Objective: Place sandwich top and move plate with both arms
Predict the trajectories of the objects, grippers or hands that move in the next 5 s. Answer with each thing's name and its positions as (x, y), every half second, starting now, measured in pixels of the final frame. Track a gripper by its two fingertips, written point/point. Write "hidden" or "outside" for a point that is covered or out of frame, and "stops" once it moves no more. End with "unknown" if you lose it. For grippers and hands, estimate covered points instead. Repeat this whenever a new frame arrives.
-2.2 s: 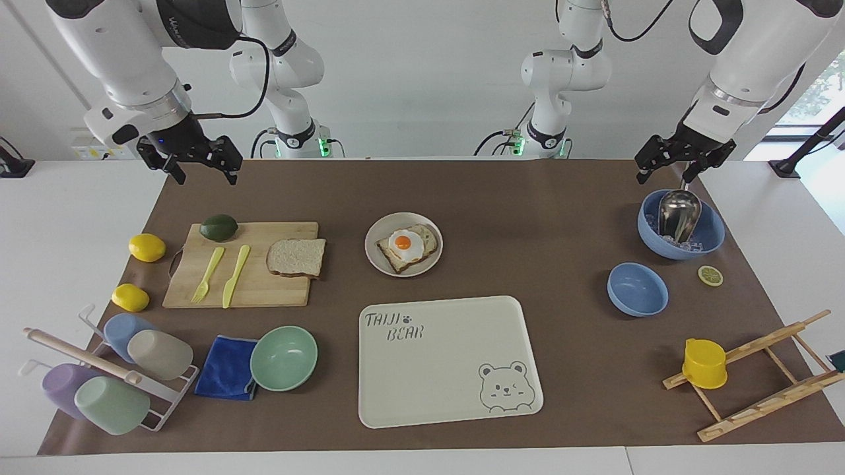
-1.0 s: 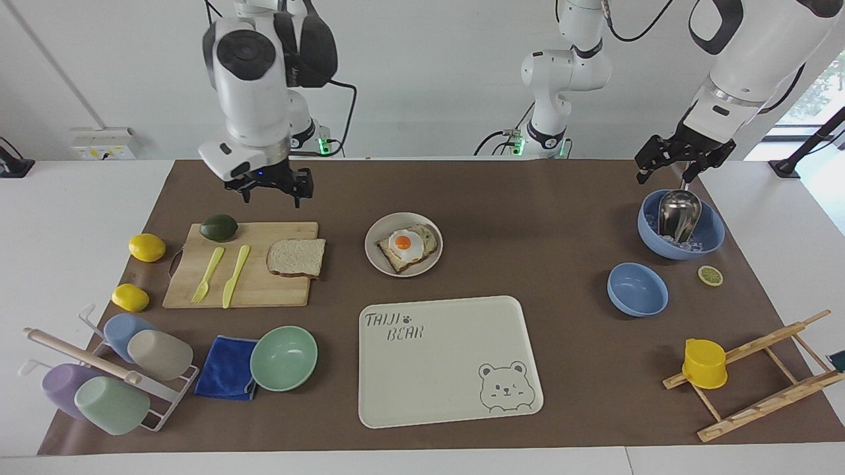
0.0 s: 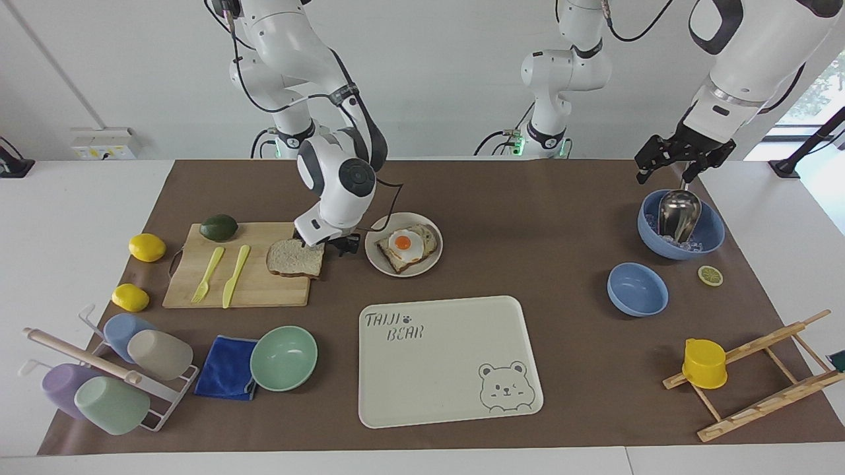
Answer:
plain bread slice: (296, 257) (296, 257) (294, 257) (314, 255) (372, 243) (396, 239) (403, 241) stops
robot's left gripper: (644, 180)/(687, 179) (644, 180)/(687, 179) (644, 180)/(687, 179) (644, 180)/(687, 179) (644, 180)/(687, 179) (644, 180)/(686, 179) (642, 180)/(684, 179) (641, 180)/(683, 178) (633, 183)/(674, 182) (594, 199)/(631, 199) (521, 217)/(555, 218)
robot's right gripper: (304, 245)/(338, 254) (300, 249)/(333, 257) (300, 252)/(322, 258) (313, 250)/(318, 252) (379, 226)/(382, 226) (397, 229)/(400, 230) (401, 231)/(422, 233) (415, 230)/(444, 231) (367, 229)/(407, 231) (270, 221)/(313, 224) (203, 188)/(247, 190)

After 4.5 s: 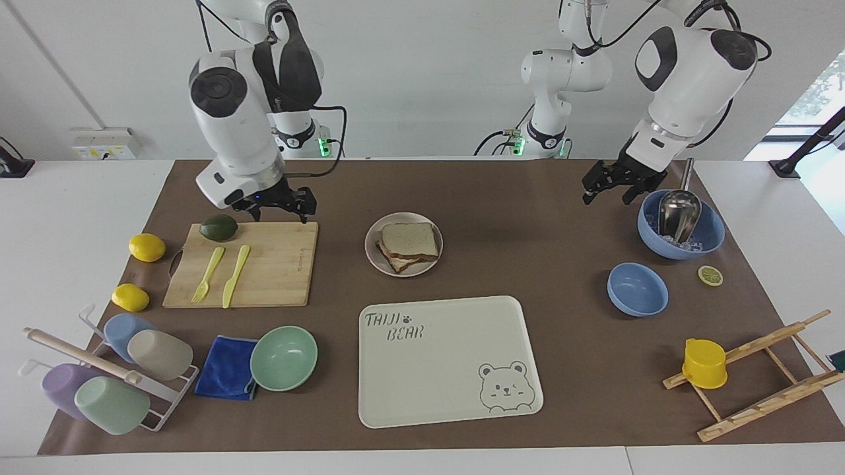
plain bread slice: (408, 241) (408, 241) (408, 241) (408, 241) (408, 241) (408, 241) (408, 241) (411, 239) (412, 239) (415, 246) (442, 267)
round white plate: (403, 244) (403, 244) (403, 244) (403, 244) (403, 244) (403, 244) (403, 244) (406, 243) (407, 243) (410, 250) (434, 272)
bread slice with fried egg: (407, 247) (407, 247) (407, 247) (407, 247) (407, 247) (407, 247) (407, 247) (410, 246) (411, 245) (413, 254) (437, 278)
robot's left gripper: (588, 202)/(625, 202) (514, 220)/(548, 221) (460, 243)/(492, 244) (446, 248)/(478, 249) (438, 243)/(469, 245) (438, 242)/(469, 244) (434, 239)/(458, 242) (437, 241)/(451, 242) (440, 241)/(441, 241) (442, 244)/(443, 244) (474, 261)/(475, 261)
robot's right gripper: (260, 218)/(303, 220) (200, 188)/(244, 189) (184, 186)/(230, 189) (176, 186)/(222, 189) (169, 189)/(216, 192) (164, 189)/(210, 192) (168, 190)/(215, 192) stops

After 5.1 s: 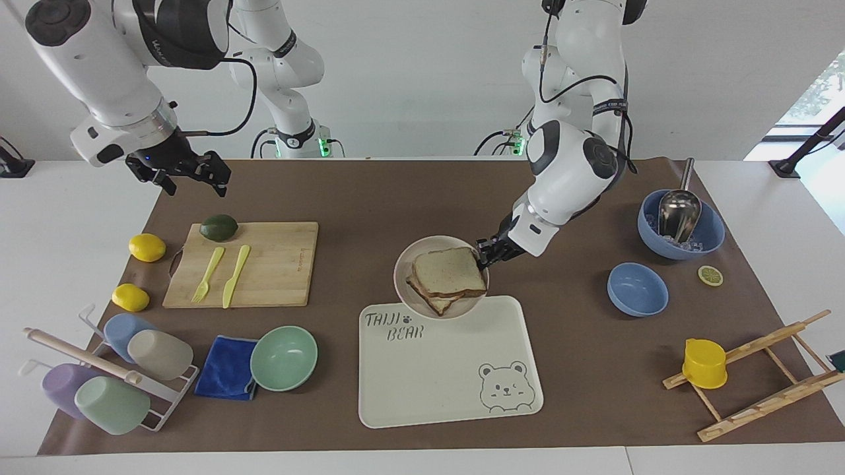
plain bread slice: (449, 272) (468, 325) (459, 340) (454, 346) stops
round white plate: (441, 277) (459, 329) (452, 345) (447, 351) stops
bread slice with fried egg: (444, 284) (462, 337) (455, 351) (450, 355) stops
robot's left gripper: (480, 268)/(481, 268) (498, 315)/(499, 315) (488, 333)/(489, 332) (482, 335)/(484, 335) (478, 335)/(495, 330) (489, 326)/(517, 319) (541, 306)/(573, 298) (597, 267)/(632, 259) (641, 200)/(681, 195) (617, 183)/(658, 183) (625, 185)/(667, 184)

